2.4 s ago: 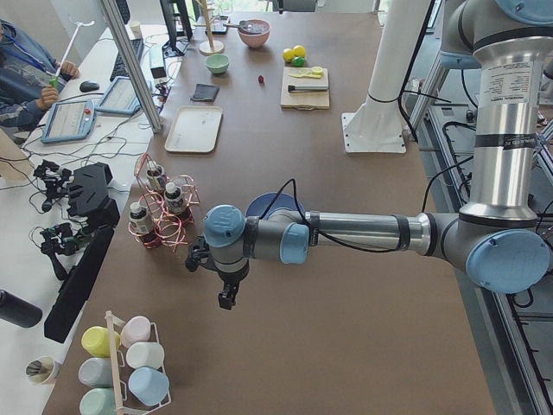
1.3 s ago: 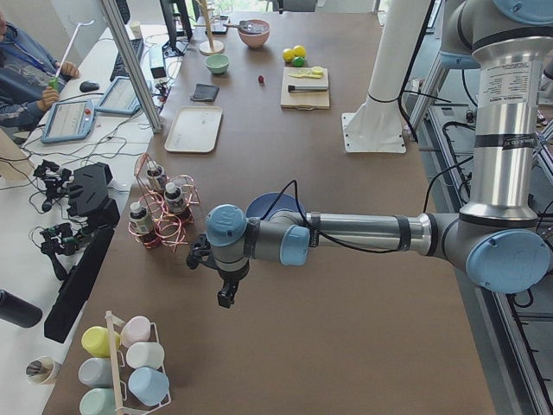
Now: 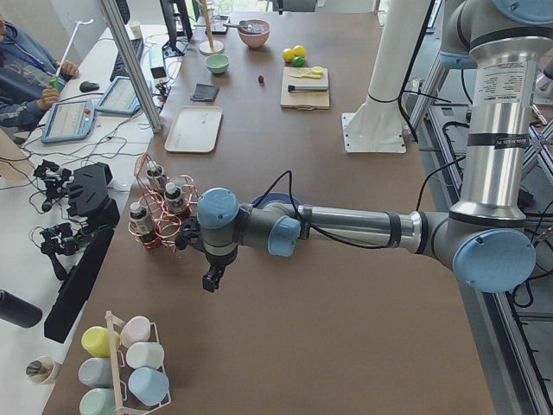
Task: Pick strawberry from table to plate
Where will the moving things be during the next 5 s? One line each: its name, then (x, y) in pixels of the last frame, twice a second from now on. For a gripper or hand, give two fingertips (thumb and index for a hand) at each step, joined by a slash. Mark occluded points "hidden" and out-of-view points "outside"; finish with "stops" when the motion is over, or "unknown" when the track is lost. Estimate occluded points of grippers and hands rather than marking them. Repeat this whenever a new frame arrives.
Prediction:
blue plate: (276, 216) (276, 216) (276, 216) (276, 216) (276, 216) (276, 216) (276, 216) (276, 216) (276, 216) (274, 205) (272, 187)
robot's left gripper: (215, 287)/(230, 260) (211, 272)/(226, 245) (205, 243)/(220, 217) (211, 231)/(225, 207) (227, 237)/(237, 215) (236, 246)/(246, 224) (249, 250)/(259, 229) (257, 249)/(265, 233) (260, 247)/(267, 232) (264, 238)/(264, 237) (260, 215)/(261, 214)
robot's right gripper: (279, 16)/(277, 9) (278, 15)/(276, 9) (273, 11)/(270, 5) (268, 7)/outside stops

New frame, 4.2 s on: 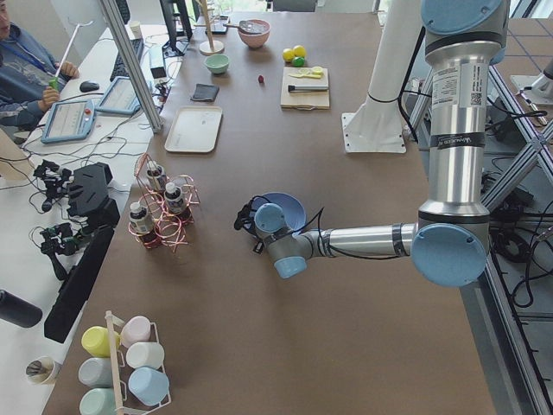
blue plate: (276, 216) (274, 198) (271, 178) (269, 155) (266, 133) (265, 128) stops
hand on the left: (53, 88)/(58, 93) (53, 88)/(58, 93) (53, 88)/(58, 92) (53, 87)/(59, 92) (54, 87)/(59, 92) (65, 86)/(73, 89) (80, 84)/(89, 85) (86, 83)/(97, 84) stops
robot's left gripper: (261, 245)/(267, 234) (263, 232)/(263, 231) (259, 201)/(259, 200) (252, 167)/(253, 166) (260, 148)/(260, 147) (259, 145)/(260, 145) (257, 149)/(259, 141) (245, 165)/(250, 146) (229, 196)/(238, 175) (213, 236)/(227, 213) (206, 254)/(222, 229)
robot's right gripper: (268, 9)/(266, 2) (268, 9)/(266, 3) (268, 9)/(266, 3) (268, 9)/(266, 3) (268, 9)/(266, 3) (268, 10)/(266, 3) (268, 10)/(266, 3) (268, 17)/(266, 10) (264, 28)/(263, 20) (259, 48)/(260, 40) (256, 71)/(257, 62)

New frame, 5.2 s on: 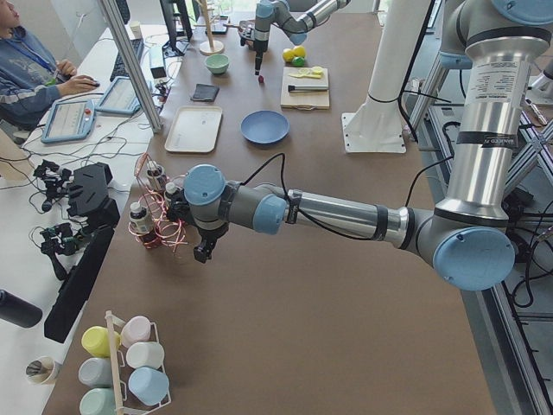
red strawberry: (261, 80) (261, 80) (261, 80) (261, 80) (261, 80) (260, 81) (257, 88) (259, 110) (263, 126) stops
white reacher stick with green handle: (68, 47) (68, 47) (68, 46) (66, 45) (64, 44) (60, 43) (48, 41) (48, 41) (48, 42) (48, 45) (51, 47)
hand on the left: (86, 82)/(98, 83) (86, 82)/(98, 83) (83, 81)/(93, 82) (71, 77)/(80, 80) (59, 72)/(67, 78) (49, 69)/(56, 76) (47, 67)/(54, 73) (47, 67)/(54, 73) (47, 67)/(54, 74) (46, 69)/(54, 77) (46, 73)/(54, 81)
hand on the right: (60, 62)/(59, 69) (60, 62)/(59, 69) (60, 61)/(59, 68) (60, 57)/(61, 65) (59, 54)/(62, 63) (74, 49)/(79, 57) (132, 39)/(140, 43) (132, 39)/(140, 43) (125, 40)/(132, 45) (78, 48)/(80, 54) (41, 56)/(39, 63)
robot's right gripper: (255, 76)/(256, 67) (255, 82)/(256, 73) (256, 84)/(256, 76) (256, 84)/(257, 77) (258, 84)/(259, 78) (258, 82)/(258, 79) (254, 91)/(255, 88) (257, 115)/(259, 112) (261, 129)/(263, 126) stops

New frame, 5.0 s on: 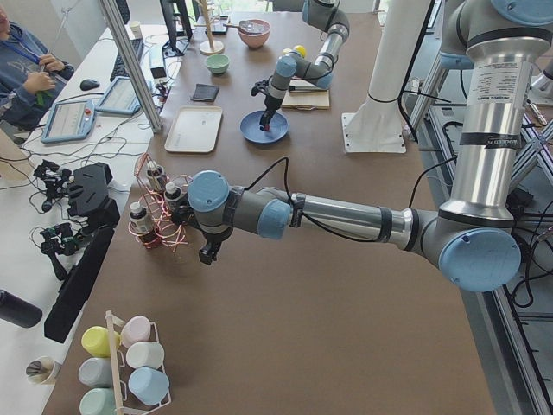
white reacher stick with green handle: (53, 47) (61, 49) (67, 51) stops
hand on the left: (47, 74)/(54, 81) (52, 80)/(59, 85) (56, 82)/(61, 87) (55, 77)/(60, 83) (55, 78)/(60, 83) (56, 78)/(61, 83) (56, 79)/(61, 84) (57, 82)/(62, 87) (57, 85)/(63, 90) stops
hand on the right: (41, 57)/(40, 64) (53, 59)/(54, 66) (61, 59)/(64, 66) stops
robot's left gripper: (213, 258)/(229, 232) (219, 257)/(233, 231) (216, 262)/(231, 235) (208, 275)/(226, 250) (208, 280)/(228, 255) (208, 281)/(228, 255) (213, 287)/(232, 261) (218, 294)/(236, 267) (219, 294)/(236, 267) (225, 299)/(242, 271) (226, 299)/(243, 272)
robot's right gripper: (260, 130)/(265, 123) (250, 113)/(258, 104) (244, 73)/(249, 63) (246, 44)/(247, 34) (256, 21)/(255, 11) (269, 8)/outside stops

